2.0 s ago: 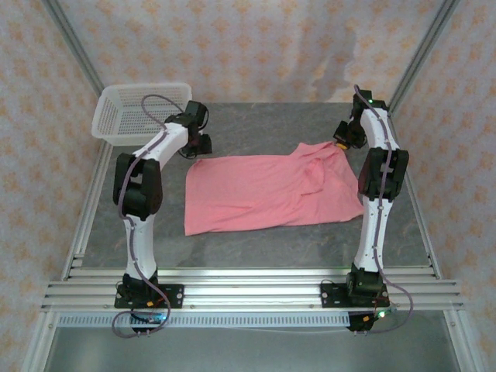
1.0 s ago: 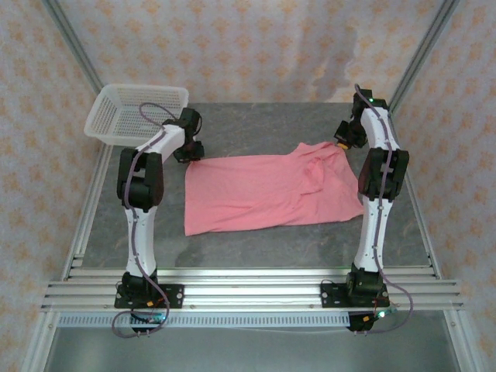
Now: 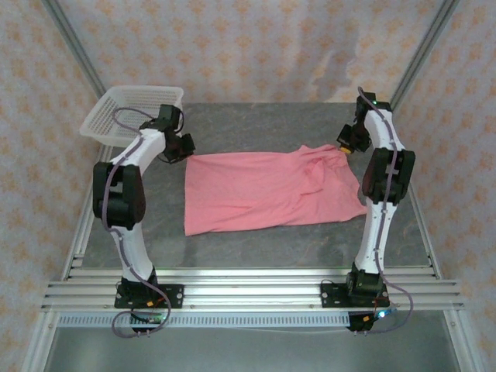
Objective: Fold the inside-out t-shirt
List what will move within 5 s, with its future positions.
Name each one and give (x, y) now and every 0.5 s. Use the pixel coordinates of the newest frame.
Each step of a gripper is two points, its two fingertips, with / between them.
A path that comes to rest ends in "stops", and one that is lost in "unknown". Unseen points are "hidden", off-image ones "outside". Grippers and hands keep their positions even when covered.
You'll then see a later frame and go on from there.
pink t-shirt: (274, 189) (277, 196) (280, 203) (277, 205) (276, 206) (276, 206) (276, 206) (276, 206) (280, 204) (287, 199) (294, 195)
white plastic basket: (133, 115) (138, 122) (141, 126) stops
robot's left gripper: (188, 154)/(188, 154) (182, 169)/(182, 169) (187, 193)/(187, 193) (186, 199)/(186, 198) (174, 187)/(185, 181) (180, 194)/(190, 188) (181, 195)/(191, 189) (181, 197)/(191, 191) (181, 199)/(192, 193) (222, 199)/(222, 199) (255, 163)/(255, 163)
robot's right gripper: (344, 150)/(344, 150) (348, 153)/(348, 153) (359, 172)/(359, 172) (356, 203)/(357, 204) (345, 170)/(356, 177) (336, 180)/(336, 180) (334, 185)/(348, 191) (334, 182)/(334, 182) (333, 225)/(334, 226) (349, 198)/(349, 198) (341, 209)/(341, 209)

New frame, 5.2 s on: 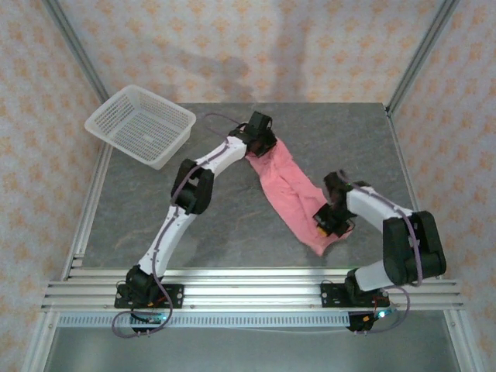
pink t-shirt: (297, 193) (293, 191) (291, 186) (289, 183) (283, 180) (273, 179) (265, 177) stops
robot's left gripper: (271, 144)/(271, 144) (277, 137)/(278, 136) (255, 95)/(255, 95) (258, 140)/(258, 140) (264, 133)/(264, 133) (250, 117)/(252, 115) (235, 106)/(246, 98) (227, 186)/(239, 181) (230, 222)/(243, 218) (235, 221)/(248, 216) (244, 221)/(251, 217)
robot's right gripper: (323, 231)/(323, 231) (284, 217)/(284, 217) (321, 207)/(321, 207) (313, 228)/(313, 228) (302, 232)/(302, 232) (275, 234)/(275, 234) (298, 209)/(304, 212) (291, 217)/(304, 224) (284, 215)/(295, 219) (276, 207)/(289, 212) (279, 208)/(281, 209)

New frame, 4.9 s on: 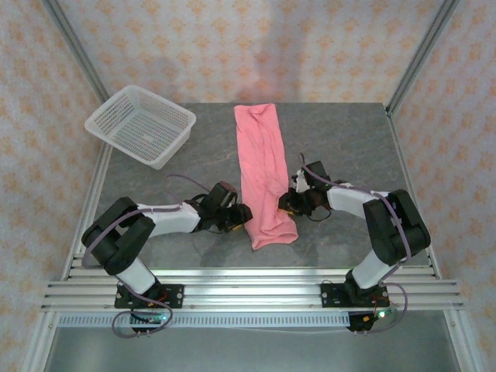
pink t-shirt: (265, 176) (266, 174) (268, 178) (270, 175) (268, 157) (269, 156) (269, 156) (269, 156) (269, 155) (270, 153) (270, 151)
robot's left gripper: (242, 222)/(251, 217) (260, 211)/(260, 211) (258, 221)/(258, 221) (254, 180)/(254, 180) (249, 142)/(249, 142) (253, 138)/(258, 133) (234, 135)/(243, 127) (240, 158)/(247, 152) (250, 156)/(250, 156) (253, 123)/(256, 118) (236, 106)/(241, 94)
robot's right gripper: (279, 207)/(282, 208) (280, 209)/(281, 209) (291, 226)/(291, 226) (295, 190)/(295, 190) (279, 144)/(279, 144) (282, 143)/(289, 147) (286, 147)/(297, 154) (276, 158)/(284, 164) (279, 158)/(279, 158) (280, 115)/(284, 121) (295, 112)/(303, 121)

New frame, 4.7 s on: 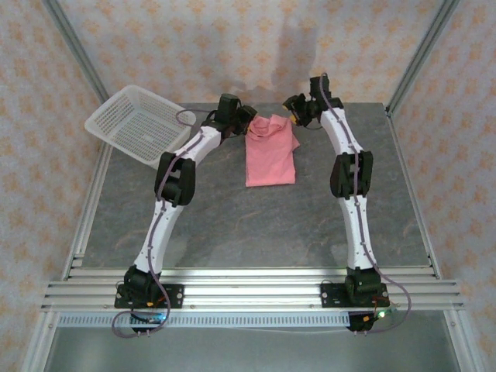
pink t-shirt: (270, 151) (270, 151) (270, 151) (272, 148) (272, 147) (272, 147) (265, 149) (267, 170) (271, 184) stops
robot's left gripper: (249, 122)/(254, 113) (229, 108)/(233, 101) (242, 126)/(242, 126) (241, 136)/(243, 133) (245, 131)/(252, 124) (248, 130)/(255, 122) (251, 130)/(253, 128) (243, 149)/(243, 149) (234, 169)/(244, 163) (238, 172)/(245, 167) (246, 166)/(251, 163)
robot's right gripper: (284, 107)/(290, 116) (295, 126)/(299, 129) (270, 131)/(270, 131) (277, 111)/(278, 114) (296, 95)/(307, 105) (286, 127)/(297, 136) (270, 138)/(273, 140) (277, 153)/(278, 154) (278, 166)/(279, 167) stops

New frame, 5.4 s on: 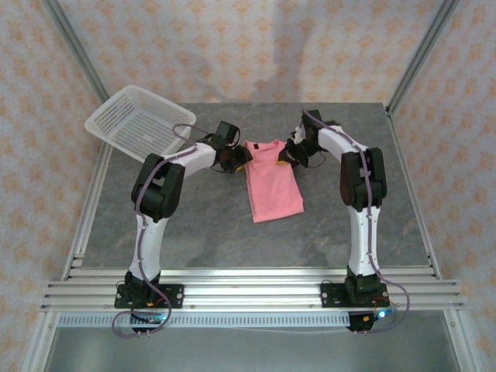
pink t-shirt: (272, 181) (271, 181) (272, 176) (276, 173) (277, 182) (277, 188) (277, 188) (277, 190) stops
robot's left gripper: (241, 165)/(249, 160) (250, 160)/(251, 159) (248, 171)/(248, 171) (249, 86)/(249, 86) (252, 177)/(252, 177) (254, 183)/(254, 183) (239, 181)/(244, 178) (262, 182)/(263, 181) (261, 185)/(266, 183) (260, 207)/(267, 204) (246, 189)/(258, 178)
robot's right gripper: (278, 164)/(279, 164) (278, 163)/(279, 164) (281, 179)/(282, 180) (284, 89)/(285, 89) (288, 184)/(289, 185) (289, 184)/(291, 186) (291, 177)/(304, 183) (291, 174)/(298, 178) (293, 165)/(302, 169) (292, 200)/(301, 204) (309, 193)/(320, 203)

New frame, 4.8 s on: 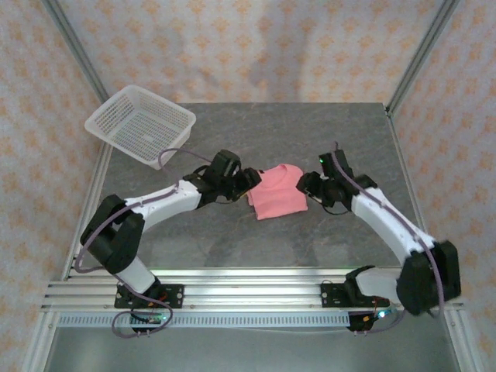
pink t-shirt: (277, 192) (284, 191) (342, 184) (340, 184) (342, 175) (349, 156) (360, 143) (371, 129) (374, 126) stops
robot's left gripper: (248, 189)/(259, 181) (261, 187)/(269, 180) (315, 185)/(326, 177) (264, 129)/(281, 119) (238, 173)/(258, 167) (229, 175)/(250, 170) (203, 182)/(227, 176) (168, 180)/(198, 174) (132, 188)/(163, 181) (139, 183)/(166, 177) (149, 174)/(176, 171)
robot's right gripper: (301, 186)/(313, 194) (311, 195)/(322, 205) (334, 195)/(342, 214) (330, 195)/(335, 212) (331, 184)/(333, 195) (343, 153)/(343, 164) (356, 128)/(357, 138) (359, 114)/(363, 129) (355, 131)/(375, 149) (350, 186)/(374, 198) (334, 171)/(359, 178)

